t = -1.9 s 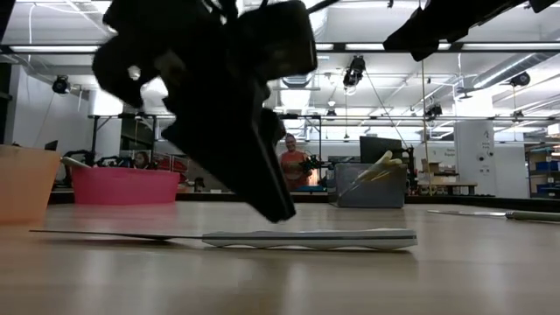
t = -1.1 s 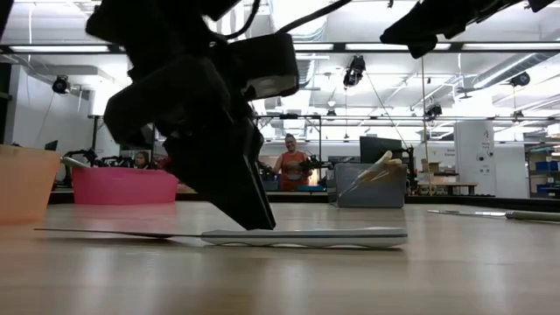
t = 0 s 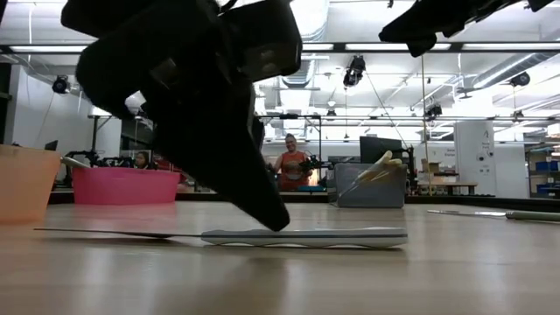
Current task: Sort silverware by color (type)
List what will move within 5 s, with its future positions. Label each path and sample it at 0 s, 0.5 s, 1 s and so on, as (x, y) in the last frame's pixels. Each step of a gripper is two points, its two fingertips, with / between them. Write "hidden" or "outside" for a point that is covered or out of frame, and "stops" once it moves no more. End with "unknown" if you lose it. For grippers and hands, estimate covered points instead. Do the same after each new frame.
knife with teal and white handle: (226, 237) (218, 235) hidden hidden (205, 2) hidden hidden hidden hidden hidden (315, 7)
robot's left gripper: (282, 214)/(280, 218) (295, 242)/(296, 249) (280, 225)/(280, 226) (286, 95)/(285, 96) outside outside outside outside outside outside outside
robot's right gripper: (383, 34)/(380, 37) (382, 33)/(379, 36) (382, 33)/(379, 36) (380, 28)/(377, 31) outside/(367, 3) outside outside outside outside outside outside

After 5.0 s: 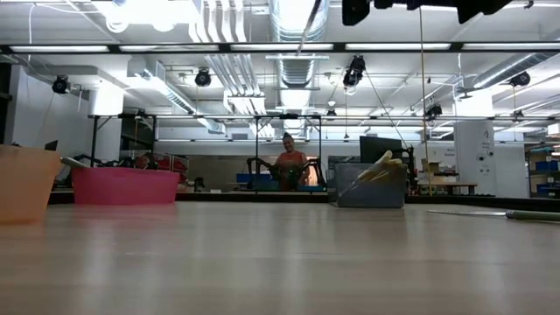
knife with teal and white handle: (315, 7) (333, 88) (302, 125) (290, 123) (285, 122) (285, 124) (284, 123) (280, 120) (271, 117) (260, 101) (226, 2)
robot's left gripper: outside outside (237, 23)/(240, 13) (228, 75)/(237, 68) (242, 86)/(254, 79) (243, 88)/(251, 83) (249, 82)/(250, 81) (249, 80)/(251, 79) (242, 85)/(243, 84) (231, 64)/(232, 64) outside
robot's right gripper: outside (332, 99)/(331, 100) (311, 140)/(311, 139) (300, 143)/(300, 142) (297, 140)/(297, 139) (296, 140)/(295, 139) (293, 139)/(293, 138) (290, 140)/(289, 132) (293, 130)/(294, 122) (319, 104)/(320, 98) (331, 25)/(333, 29)

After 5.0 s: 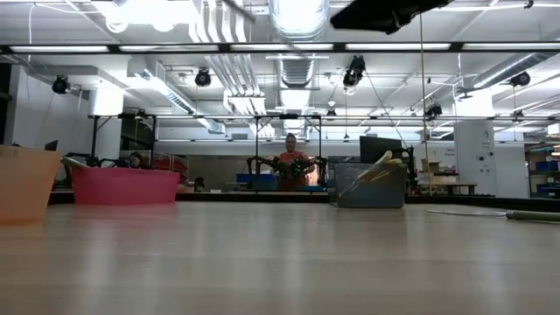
knife with teal and white handle: (226, 2) hidden hidden hidden hidden hidden (317, 165) (321, 188) (324, 210) (325, 219) (323, 219)
robot's left gripper: outside outside outside outside outside outside outside (261, 12)/outside (315, 141)/(326, 135) (314, 200)/(324, 202) (305, 239)/(310, 242)
robot's right gripper: (331, 25)/(333, 29) outside outside outside outside outside outside (385, 52)/(385, 52) (383, 132)/(382, 132) (376, 132)/(376, 133) (376, 132)/(376, 133)

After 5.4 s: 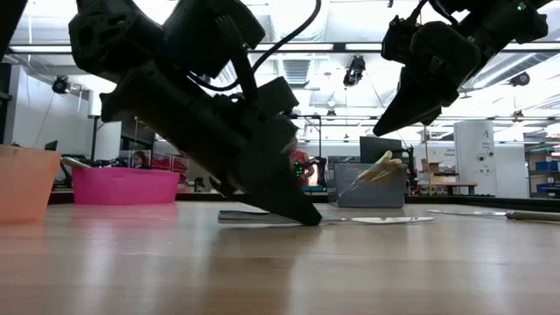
robot's left gripper: (305, 225)/(306, 225) (280, 174)/(281, 173) (180, 61)/(180, 59) outside outside outside outside outside outside outside (195, 40)/(189, 41)
robot's right gripper: (376, 132)/(376, 133) (376, 132)/(376, 133) (376, 132)/(376, 133) (375, 131)/(375, 132) (375, 131)/(375, 131) (375, 131)/(375, 131) (375, 131)/(375, 131) (375, 131)/(375, 131) (369, 125)/(369, 125) (339, 69)/(339, 70) (347, 65)/(347, 66)

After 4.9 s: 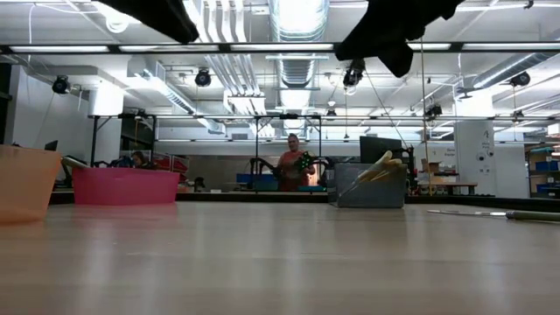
knife with olive green handle: (506, 215) (506, 215) (506, 215) (506, 215) (506, 215) (495, 213) (467, 217) (458, 219) (460, 219) (458, 218) (450, 217)
robot's left gripper: (194, 36)/(189, 37) (203, 4)/(198, 1) (209, 29)/(210, 27) (212, 39)/(215, 39) (214, 40)/(216, 40) (215, 42)/(217, 42) (224, 36)/(226, 32) (237, 46)/(238, 41) (264, 64)/(267, 59) (283, 51)/(287, 45) (285, 57)/(289, 51)
robot's right gripper: (337, 56)/(337, 57) (403, 117)/(403, 117) (477, 142)/(478, 142) (500, 161)/(512, 161) (510, 207)/(527, 207) (533, 233)/(537, 232) (475, 220)/(475, 220) (451, 209)/(451, 209) (432, 208)/(433, 208) (414, 216)/(414, 216) (398, 189)/(398, 189)

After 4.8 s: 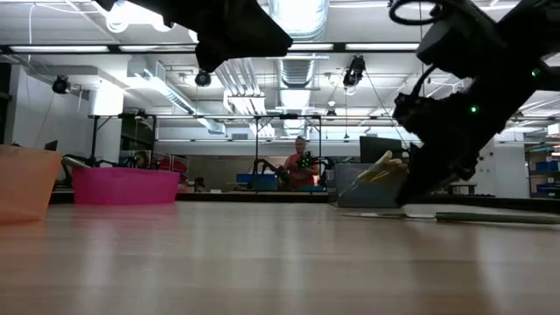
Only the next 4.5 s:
knife with olive green handle: (452, 217) (446, 217) (446, 217) (445, 216) (443, 216) (441, 216) (437, 204) (433, 180) hidden hidden
robot's left gripper: (284, 49)/(287, 43) (304, 83)/(308, 77) (355, 117)/(365, 115) (355, 195)/(359, 196) (347, 216)/(351, 218) (345, 215)/(350, 217) (342, 175)/(347, 175) (313, 59)/(316, 56) outside outside
robot's right gripper: (399, 203)/(400, 203) (461, 178)/(461, 178) (468, 182)/(467, 182) (472, 197)/(463, 196) (476, 231)/(466, 225) (462, 254)/(460, 251) (451, 226)/(449, 226) (426, 148)/(425, 152) outside outside

